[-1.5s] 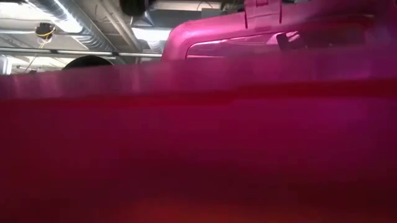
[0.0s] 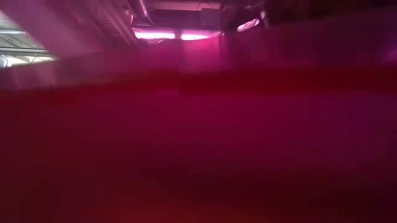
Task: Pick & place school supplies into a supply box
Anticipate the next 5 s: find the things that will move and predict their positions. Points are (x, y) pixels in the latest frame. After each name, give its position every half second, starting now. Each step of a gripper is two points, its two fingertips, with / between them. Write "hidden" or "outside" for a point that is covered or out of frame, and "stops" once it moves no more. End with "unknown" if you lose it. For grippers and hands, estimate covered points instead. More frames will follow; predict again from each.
pink translucent plastic supply box: (211, 127) (207, 130) (202, 133) (222, 138) (248, 145) (271, 145) (293, 145) (298, 145) stops
left gripper: outside outside outside outside outside outside outside outside (84, 12)/(108, 16) (88, 11)/(106, 17) (92, 9)/(104, 18)
right gripper: outside outside (295, 105)/(350, 105) (285, 116)/(339, 116) (273, 130)/(326, 130) outside outside outside outside outside outside

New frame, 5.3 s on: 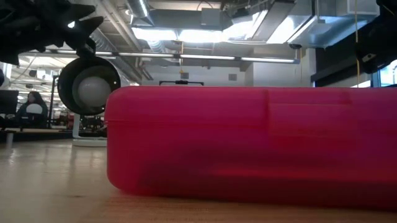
left gripper: (95, 8)/(103, 19) (97, 17)/(103, 27) (103, 28)/(107, 37) (108, 40)/(109, 47) (110, 49)/(109, 55) (110, 54)/(108, 60) (110, 57)/(107, 63) (109, 58)/(107, 64) (109, 60)/(106, 66) stops
right gripper: (359, 32)/(355, 47) (359, 32)/(354, 47) (356, 38)/(352, 49) (348, 39)/(346, 48) (341, 42)/(340, 50) (335, 46)/(334, 53) (327, 49)/(327, 55) (320, 52)/(321, 57) (314, 56)/(316, 60) (308, 60)/(310, 64) (306, 61)/(308, 65)

